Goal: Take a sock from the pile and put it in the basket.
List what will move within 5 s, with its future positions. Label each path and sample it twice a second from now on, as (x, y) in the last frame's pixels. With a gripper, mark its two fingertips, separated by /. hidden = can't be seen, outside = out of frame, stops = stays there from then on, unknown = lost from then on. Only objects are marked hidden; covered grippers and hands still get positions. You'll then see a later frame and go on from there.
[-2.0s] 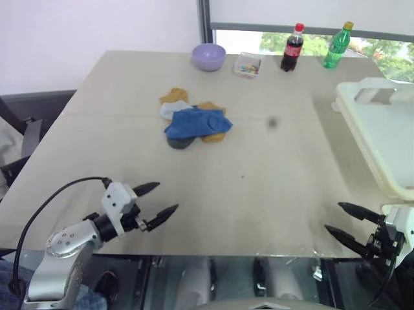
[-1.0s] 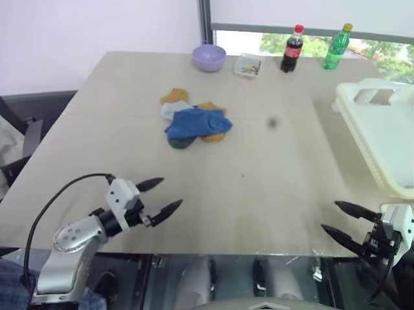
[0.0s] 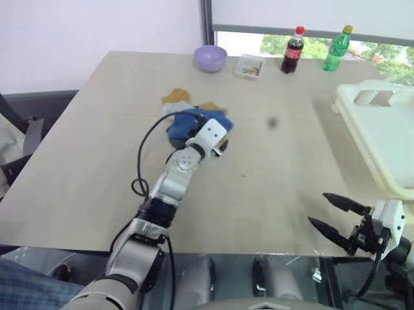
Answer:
blue sock: (198, 126) (198, 126) (198, 126) (198, 126) (198, 126) (198, 126) (201, 136) (240, 171) (257, 171) (259, 190) (259, 190)
left gripper: (206, 125)/(228, 139) (204, 122)/(225, 134) (205, 122)/(223, 134) (207, 123)/(220, 133) (207, 123)/(219, 131) (211, 125)/(217, 130) (219, 138)/(223, 141) (260, 177)/(263, 180) (245, 145)/(252, 148) (224, 170)/(243, 183) (216, 176)/(235, 190)
right gripper: (323, 193)/(308, 216) (325, 196)/(310, 220) (328, 198)/(312, 221) (329, 198)/(314, 220) (329, 199)/(314, 221) (329, 198)/(313, 220) (327, 199)/(311, 221) (327, 197)/(310, 219) (327, 195)/(311, 216) (314, 187)/(297, 206) (284, 207)/(269, 218)

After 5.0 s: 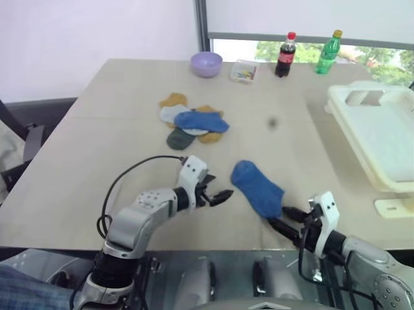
blue sock: (259, 190) (261, 192) (260, 193) (259, 194) (258, 196) (260, 200) (263, 202) stops
left gripper: (215, 176)/(234, 191) (220, 170)/(237, 184) (224, 171)/(239, 188) (226, 178)/(239, 199) (229, 184)/(240, 208) (228, 187)/(238, 212) (226, 188)/(235, 212) (221, 134)/(243, 153) (221, 119)/(242, 135) (222, 119)/(235, 130) (224, 121)/(229, 125)
right gripper: (282, 208)/(267, 219) (282, 212)/(279, 215) (285, 203)/(282, 211) (287, 192)/(285, 206) (290, 182)/(288, 203) (302, 174)/(292, 199) (314, 167)/(297, 192) (310, 165)/(292, 191) (312, 167)/(292, 191) (314, 167)/(293, 191) (315, 167)/(295, 190)

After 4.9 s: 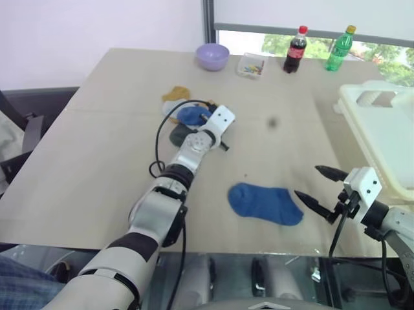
blue sock: (205, 117) (205, 117) (205, 117) (233, 137) (265, 163) (267, 165) (268, 166) (269, 166) (266, 167) (263, 188) (264, 200)
left gripper: (224, 123)/(228, 125) (222, 118)/(234, 125) (224, 121)/(230, 124) (254, 143)/(257, 146) (294, 173)/(298, 176) (278, 137)/(290, 149) (241, 143)/(250, 151) (246, 149)/(250, 153) (242, 155)/(244, 157) (233, 177)/(234, 180) (232, 189)/(232, 191)
right gripper: (315, 167)/(294, 190) (316, 168)/(295, 191) (317, 169)/(296, 192) (324, 167)/(302, 189) (338, 181)/(314, 197) (317, 172)/(294, 178) (294, 178)/(290, 180) (296, 179)/(292, 181) (294, 172)/(291, 174) (294, 187)/(291, 189) (296, 200)/(294, 203)

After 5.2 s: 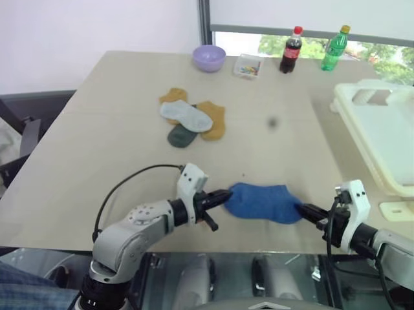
blue sock: (263, 203) (265, 203) (265, 203) (265, 203) (265, 204) (267, 204) (268, 204) (269, 203) (274, 203) (279, 204) (284, 204)
blue sock: (265, 202) (266, 203) (267, 201) (268, 201) (268, 202) (268, 203) (269, 202) (270, 202) (274, 201) (279, 202) (284, 203)
left gripper: (232, 191)/(232, 194) (234, 189)/(235, 192) (238, 184)/(239, 187) (238, 184)/(239, 186) (238, 187)/(238, 189) (242, 192)/(243, 194) (249, 198)/(249, 200) (255, 204)/(256, 206) (261, 191)/(261, 193) (269, 194)/(269, 196) (278, 199)/(279, 202)
right gripper: (298, 204)/(295, 207) (298, 208)/(295, 210) (299, 207)/(296, 210) (309, 204)/(300, 209) (288, 193)/(279, 207) (270, 189)/(263, 207) (269, 192)/(264, 210) (267, 194)/(264, 213) (268, 195)/(264, 213) (277, 196)/(272, 215) (291, 191)/(281, 210)

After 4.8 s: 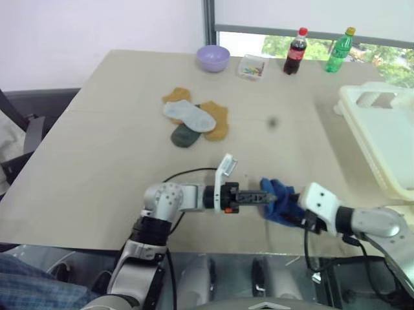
blue sock: (283, 204) (284, 205) (285, 205) (286, 207) (285, 202) (292, 177) (353, 142) (400, 154) (407, 159) stops
blue sock: (283, 202) (284, 203) (285, 204) (286, 205) (285, 201) (292, 176) (353, 141) (400, 153) (407, 158) stops
left gripper: (276, 196)/(277, 199) (281, 204)/(282, 206) (285, 210)/(286, 212) (283, 207)/(285, 212) (272, 182)/(280, 197) (262, 158)/(271, 177) (289, 158)/(299, 178) (307, 161)/(316, 182) (285, 161)/(294, 181) (239, 167)/(249, 185) (207, 175)/(219, 191)
right gripper: (289, 196)/(281, 216) (294, 183)/(280, 201) (296, 176)/(276, 192) (292, 196)/(284, 202) (289, 198)/(287, 200) (299, 174)/(296, 177) (364, 141)/(361, 145) outside (401, 118)/(373, 121) (349, 169)/(328, 182) (320, 206)/(302, 225)

